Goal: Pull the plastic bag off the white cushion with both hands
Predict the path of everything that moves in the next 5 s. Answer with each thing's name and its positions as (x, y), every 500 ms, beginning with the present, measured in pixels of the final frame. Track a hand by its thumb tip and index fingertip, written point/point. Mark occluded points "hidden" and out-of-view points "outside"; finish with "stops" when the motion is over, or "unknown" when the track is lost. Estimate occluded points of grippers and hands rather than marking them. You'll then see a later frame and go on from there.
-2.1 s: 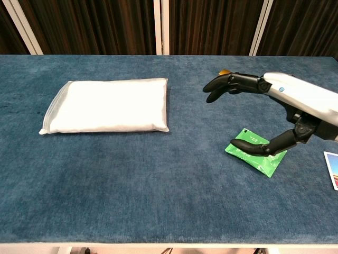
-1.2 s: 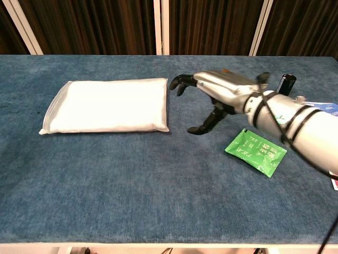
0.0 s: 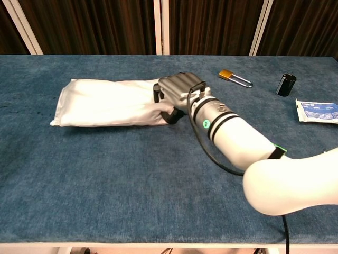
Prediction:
white cushion: (117, 103) (178, 110) (189, 112) (172, 115) (160, 115) (156, 116) (158, 115) (158, 115) (159, 115) (163, 113) (163, 114)
translucent plastic bag: (116, 103) (176, 111) (187, 112) (170, 115) (158, 116) (155, 116) (156, 116) (156, 116) (157, 115) (162, 113) (162, 114)
left robot hand: outside outside (0, 119)/(24, 81) (30, 128)/(49, 95) (62, 132)/(74, 107) (88, 135)/(95, 114) (100, 132)/(105, 113) (98, 130)/(101, 113) (99, 136)/(100, 116) (110, 137)/(113, 109) (113, 137)/(118, 111)
right robot hand: (162, 113)/(157, 102) (224, 104)/(218, 94) (264, 110)/(247, 79) (237, 112)/(218, 86) (221, 97)/(200, 70) (201, 119)/(182, 89) (204, 118)/(189, 87) (203, 118)/(189, 89) (204, 119)/(189, 91) stops

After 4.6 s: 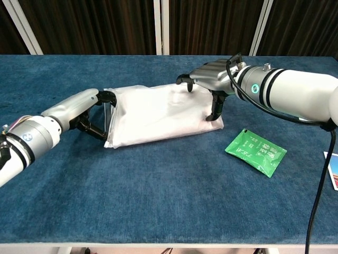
white cushion: (163, 114) (163, 114) (162, 115) (154, 119) (146, 122) (139, 126) (139, 127) (139, 127) (138, 127) (138, 124) (106, 118)
translucent plastic bag: (162, 114) (162, 114) (161, 116) (154, 119) (146, 122) (139, 126) (139, 127) (139, 127) (138, 127) (143, 123) (205, 104)
left robot hand: (112, 139)/(116, 110) (114, 136)/(119, 111) (111, 137)/(115, 112) (102, 139)/(105, 113) (92, 140)/(96, 115) (81, 143)/(88, 119) (81, 144)/(89, 120) (80, 144)/(88, 120) (79, 144)/(87, 120) (76, 134)/(79, 123) (43, 121)/(46, 114)
right robot hand: (206, 119)/(190, 92) (204, 119)/(189, 92) (217, 107)/(204, 78) (218, 94)/(207, 70) (198, 100)/(182, 83) (209, 104)/(195, 92) (200, 101)/(191, 91) (194, 100)/(189, 92) (190, 98)/(187, 93) (198, 92)/(197, 88) (253, 67)/(250, 63)

